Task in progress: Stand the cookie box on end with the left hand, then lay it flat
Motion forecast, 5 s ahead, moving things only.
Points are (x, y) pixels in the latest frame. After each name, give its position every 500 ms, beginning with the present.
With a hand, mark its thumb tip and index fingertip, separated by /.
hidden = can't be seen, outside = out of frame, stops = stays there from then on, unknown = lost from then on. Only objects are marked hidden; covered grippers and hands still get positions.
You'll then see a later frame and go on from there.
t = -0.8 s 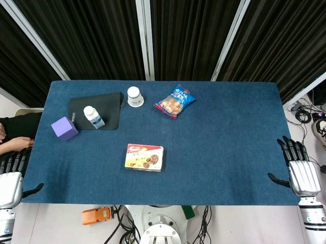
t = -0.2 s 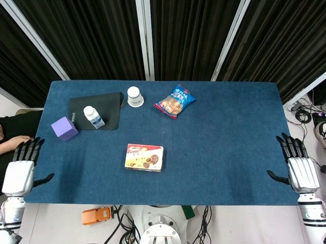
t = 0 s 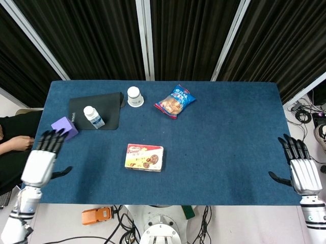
red and yellow cookie box: (144, 158) (144, 158) (144, 158) (144, 158) (144, 156) (153, 150) (165, 141) (170, 135) (164, 135) stops
left robot hand: (72, 167)/(68, 132) (129, 165)/(143, 132) (147, 165)/(157, 141) (157, 165)/(164, 145) (155, 166)/(162, 143) (160, 162)/(168, 135) (169, 152)/(171, 124) (173, 146)/(170, 117) (166, 147)/(166, 114) (158, 148)/(162, 112) (156, 148)/(166, 114)
right robot hand: (269, 172)/(278, 138) (274, 175)/(284, 141) (275, 175)/(286, 141) (276, 175)/(287, 141) (275, 175)/(286, 141) (274, 174)/(285, 140) (274, 174)/(285, 140) stops

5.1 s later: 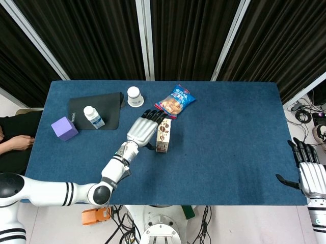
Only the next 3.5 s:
red and yellow cookie box: (164, 135) (164, 135) (164, 136) (175, 136) (176, 135) (171, 138) stops
left robot hand: (155, 148)/(167, 114) (160, 146)/(172, 113) (162, 146)/(169, 118) (172, 144)/(170, 115) (173, 145)/(168, 117) (163, 147)/(164, 119) (154, 147)/(154, 115) (99, 147)/(94, 112)

